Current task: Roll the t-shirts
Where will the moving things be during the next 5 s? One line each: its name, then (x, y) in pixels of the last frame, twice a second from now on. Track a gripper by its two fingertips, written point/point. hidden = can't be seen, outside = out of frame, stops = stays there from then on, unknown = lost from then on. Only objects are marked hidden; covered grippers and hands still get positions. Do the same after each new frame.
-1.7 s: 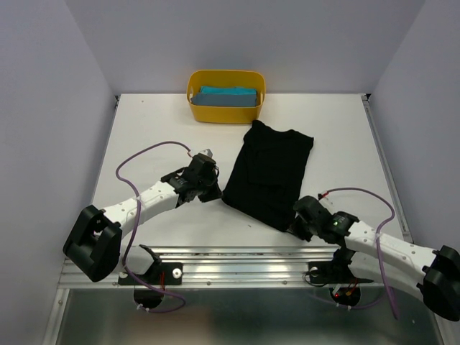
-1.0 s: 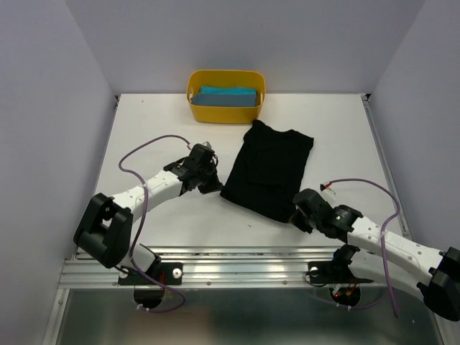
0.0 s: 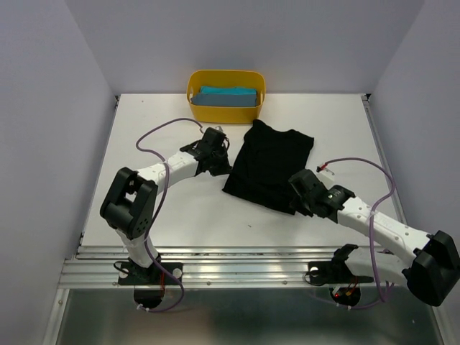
black t-shirt: (269, 168) (268, 169) (268, 171) (267, 172) (267, 172) (266, 173) (265, 174) (265, 174) (265, 175) stops
robot's left gripper: (230, 171)/(230, 171) (233, 166)/(233, 166) (232, 168)/(232, 168) (208, 197)/(225, 195) (220, 181)/(220, 181) (229, 184)/(229, 184) (221, 199)/(221, 199) (229, 180)/(229, 180) (228, 192)/(228, 192) (225, 198)/(225, 198) (203, 201)/(220, 199)
robot's right gripper: (294, 204)/(295, 204) (290, 198)/(300, 201) (287, 193)/(301, 196) (288, 199)/(297, 202) (281, 204)/(281, 204) (275, 212)/(275, 212) (282, 201)/(282, 201) (283, 203)/(283, 203) (285, 214)/(285, 214) (294, 212)/(294, 212) (283, 216)/(299, 224)

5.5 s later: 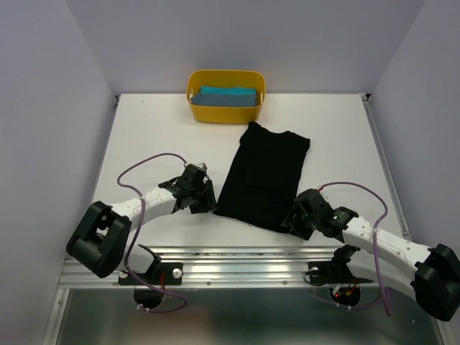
robot's left gripper: (208, 210)/(218, 208) (215, 210)/(215, 210) (210, 209)/(224, 206) (213, 210)/(223, 208) (217, 210)/(222, 209) (219, 204)/(219, 204) (223, 194)/(223, 194) stops
robot's right gripper: (279, 223)/(290, 231) (282, 226)/(287, 230) (282, 226)/(287, 230) (281, 225)/(288, 232) (284, 228)/(285, 230) (286, 226)/(286, 226) (287, 221)/(288, 222) (283, 217)/(295, 224) (283, 212)/(298, 217) (289, 209)/(289, 209) (290, 208)/(290, 208)

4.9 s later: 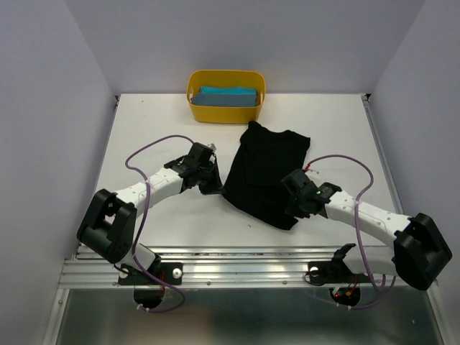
robot's left gripper: (225, 191)/(225, 191) (224, 192)/(224, 192) (224, 192)/(224, 192) (223, 192)/(223, 192) (224, 183)/(224, 183) (228, 176)/(228, 176) (228, 174)/(228, 174) (219, 191)/(219, 191) (211, 202)/(214, 200) (208, 188)/(208, 188) (219, 197)/(219, 197)
robot's right gripper: (290, 212)/(290, 212) (289, 221)/(298, 228) (283, 222)/(290, 229) (285, 225)/(285, 225) (285, 220)/(285, 220) (287, 215)/(287, 215) (287, 212)/(287, 212) (283, 222)/(283, 222) (279, 223)/(286, 226) (291, 200)/(295, 201) (285, 212)/(285, 212)

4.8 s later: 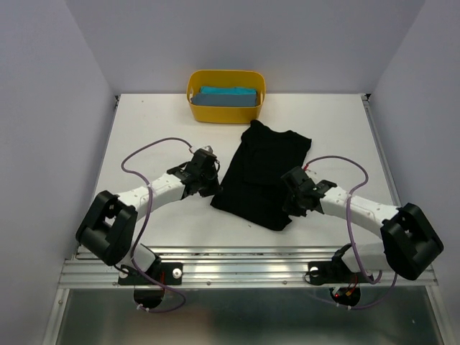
robot's left gripper: (221, 191)/(221, 191) (217, 198)/(217, 198) (205, 195)/(212, 193) (208, 205)/(218, 201) (213, 205)/(213, 205) (214, 194)/(214, 194) (219, 182)/(219, 182) (221, 177)/(221, 177) (212, 193)/(213, 192) (185, 187)/(200, 179) (179, 183)/(193, 175)
robot's right gripper: (286, 211)/(286, 211) (288, 212)/(288, 212) (289, 212)/(297, 215) (277, 227)/(287, 234) (278, 228)/(279, 228) (280, 225)/(280, 225) (280, 219)/(280, 219) (279, 216)/(285, 219) (277, 207)/(287, 208) (256, 217)/(272, 209) (259, 225)/(271, 213)

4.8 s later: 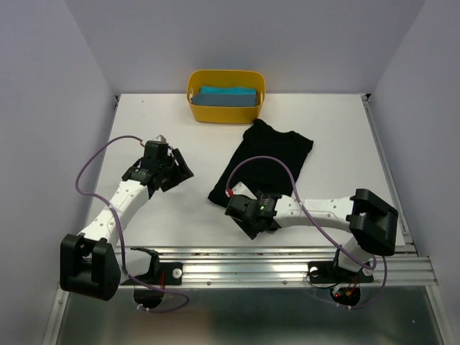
black t-shirt: (262, 175) (260, 176) (258, 178) (255, 184) (254, 185) (254, 185) (254, 185) (254, 184) (252, 183) (251, 181) (252, 179)
robot's left gripper: (178, 183)/(193, 174) (179, 186)/(194, 178) (181, 189)/(199, 178) (191, 207)/(208, 195) (198, 206)/(212, 195) (206, 198)/(206, 198) (205, 195)/(205, 195) (205, 195)/(205, 195) (197, 191)/(213, 181) (188, 175)/(205, 166) (194, 186)/(201, 183)
robot's right gripper: (255, 226)/(270, 213) (260, 221)/(264, 216) (251, 223)/(251, 223) (235, 229)/(235, 229) (231, 230)/(231, 230) (225, 228)/(241, 216) (222, 233)/(236, 217) (234, 219)/(234, 219) (231, 223)/(231, 223) (228, 220)/(228, 220) (229, 213)/(229, 213)

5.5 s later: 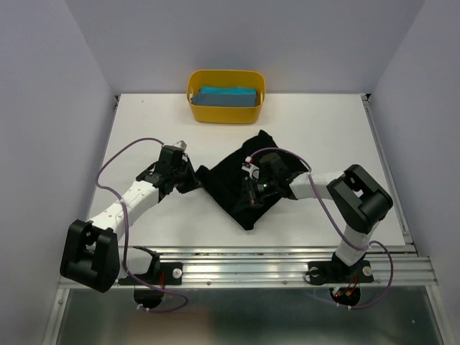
robot's left gripper: (203, 185)/(203, 185) (208, 183)/(208, 183) (212, 177)/(212, 177) (213, 178)/(213, 178) (215, 176)/(215, 176) (216, 171)/(216, 171) (199, 139)/(199, 139) (183, 157)/(183, 157) (183, 159)/(184, 158) (185, 158)/(185, 158) (185, 163)/(186, 163)
robot's right gripper: (233, 212)/(233, 212) (235, 211)/(235, 211) (239, 210)/(240, 210) (245, 198)/(258, 198) (246, 209)/(246, 209) (253, 208)/(253, 208) (232, 200)/(243, 195) (233, 210)/(245, 200) (231, 213)/(243, 203) (232, 212)/(244, 202) (236, 209)/(236, 209)

